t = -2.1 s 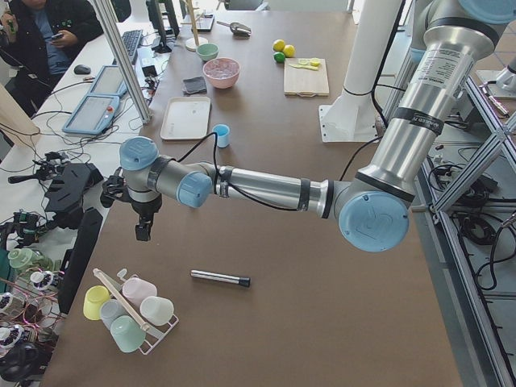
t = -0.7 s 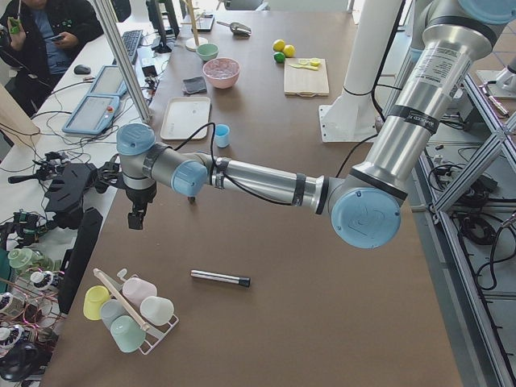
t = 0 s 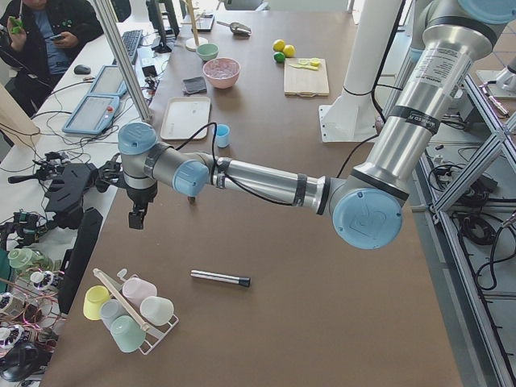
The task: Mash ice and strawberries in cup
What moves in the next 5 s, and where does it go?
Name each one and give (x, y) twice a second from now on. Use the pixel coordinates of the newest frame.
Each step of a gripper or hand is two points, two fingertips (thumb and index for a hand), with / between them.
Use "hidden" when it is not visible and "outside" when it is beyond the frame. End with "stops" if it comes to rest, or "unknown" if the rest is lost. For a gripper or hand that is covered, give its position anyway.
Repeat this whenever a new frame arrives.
robot's left gripper: (140, 227)/(150, 203) (140, 225)/(150, 201) (143, 220)/(154, 196) (145, 213)/(156, 190) (147, 211)/(158, 189) (148, 212)/(158, 190) (148, 213)/(159, 190) stops
robot's right gripper: outside outside (222, 7)/outside (221, 24)/(217, 17) (223, 45)/(219, 37) (228, 56)/(224, 48) (228, 64)/(224, 56) (223, 68)/(220, 60) (224, 71)/(221, 63) (226, 72)/(222, 64) (227, 74)/(223, 66)

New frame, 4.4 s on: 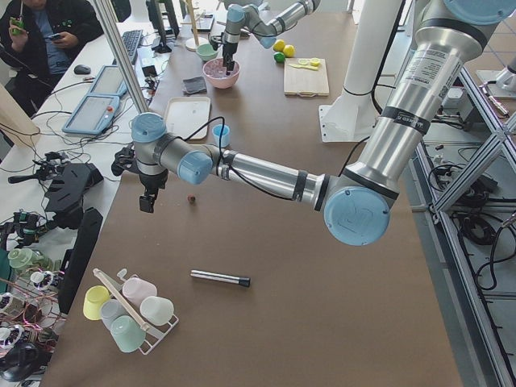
clear ice cube: (227, 75) (226, 75) (226, 74) (225, 73) (224, 69) (220, 64) (212, 58) (211, 70) (210, 81) (210, 94) (217, 108)
robot's left gripper: (151, 211)/(162, 189) (152, 213)/(162, 191) (152, 215)/(163, 193) (153, 216)/(163, 194) (150, 217)/(161, 196) (149, 214)/(160, 192) (149, 205)/(161, 184) (151, 191)/(164, 171) stops
robot's right gripper: (225, 72)/(222, 64) (226, 74)/(223, 66) (225, 73)/(223, 67) (223, 69)/(222, 67) (222, 66)/(221, 64) (218, 60)/(217, 57) (209, 55)/(208, 53) (205, 57)/(203, 55) (205, 74)/(203, 71) (208, 91)/(206, 89) (215, 106)/(213, 103)

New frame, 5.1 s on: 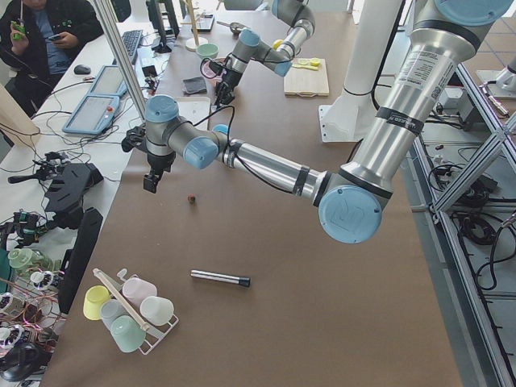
clear ice cube: (218, 110) (219, 115) (221, 121) (223, 125) hidden hidden hidden hidden hidden hidden hidden
robot's left gripper: (153, 191)/(167, 172) (154, 191)/(167, 172) (154, 191)/(167, 172) (155, 192)/(168, 173) (156, 192)/(169, 173) (157, 194)/(170, 175) (157, 193)/(170, 174) (155, 188)/(169, 170) (155, 182)/(169, 164) (157, 177)/(171, 159) (157, 176)/(172, 158)
robot's right gripper: (216, 107)/(214, 105) (221, 115)/(219, 112) (221, 120)/(219, 117) (220, 122)/(218, 119) (219, 122)/(216, 119) (218, 123)/(213, 116) (210, 112)/(203, 101) (196, 82)/(190, 73) (192, 59)/(189, 52) (197, 41)/(196, 36) (205, 40)/(204, 34)

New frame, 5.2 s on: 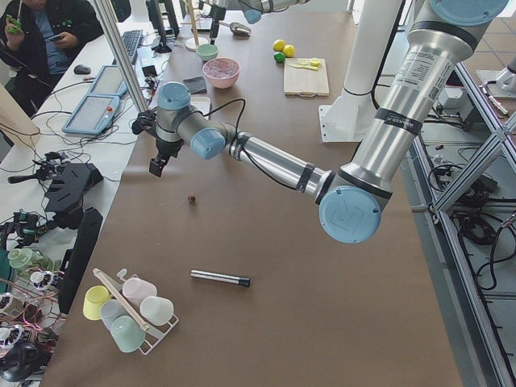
clear ice cube: (224, 77) (224, 77) (224, 77) (224, 77) (224, 77) (224, 77) (224, 77) (222, 74) (218, 68) (214, 62) (210, 65)
robot's right gripper: (209, 41)/(208, 35) (212, 47)/(211, 40) (217, 63)/(215, 53) (222, 71)/(219, 61) (221, 72)/(219, 64) (222, 74)/(220, 66) (223, 76)/(221, 68) (221, 74)/(220, 70) (219, 70)/(218, 67) (212, 59)/(211, 57) (206, 58)/(205, 56)

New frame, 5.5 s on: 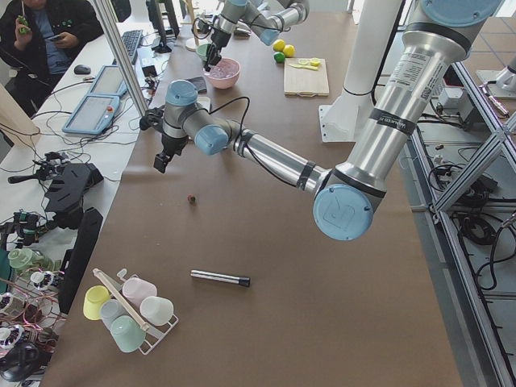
clear ice cube: (206, 72) (208, 89) (209, 106) (217, 116) hidden hidden hidden hidden hidden hidden hidden
hand on the left: outside outside outside outside outside outside outside outside outside (33, 213)/(44, 189) (51, 199)/(62, 180)
robot's left gripper: (162, 171)/(177, 155) (162, 172)/(177, 156) (161, 175)/(176, 159) (159, 177)/(174, 161) (158, 179)/(173, 163) stops
robot's right gripper: (205, 69)/(204, 66) (207, 87)/(205, 85) (208, 103)/(206, 101) (215, 112)/(213, 110) (220, 120)/(219, 118) (219, 126)/(217, 123) (218, 126)/(213, 119) (216, 113)/(207, 103) (208, 84)/(201, 75) (212, 62)/(207, 53) (210, 57)/(209, 48)

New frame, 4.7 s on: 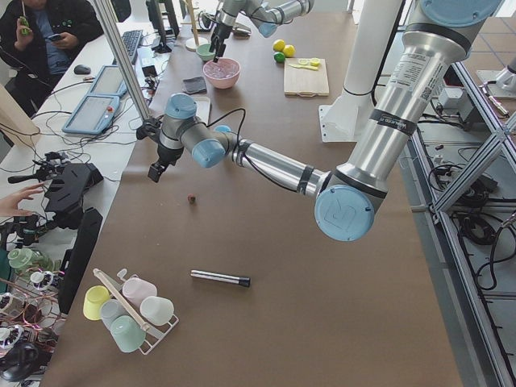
hand on the left: (33, 213)/(44, 189) (58, 193)/(71, 176) (78, 178)/(92, 166) (81, 178)/(94, 165) (61, 191)/(72, 179) (56, 193)/(67, 180) (60, 188)/(71, 173) (60, 186)/(70, 169) (41, 194)/(48, 178) (34, 192)/(39, 180) (27, 191)/(30, 182)
robot's right gripper: (212, 59)/(208, 50) (210, 58)/(210, 49) (213, 68)/(214, 57) (216, 70)/(216, 60) (213, 72)/(214, 62) (212, 75)/(214, 66) (212, 75)/(213, 68) (212, 72)/(212, 69) (212, 67)/(212, 64) (203, 60)/(204, 58) (192, 59)/(192, 56)

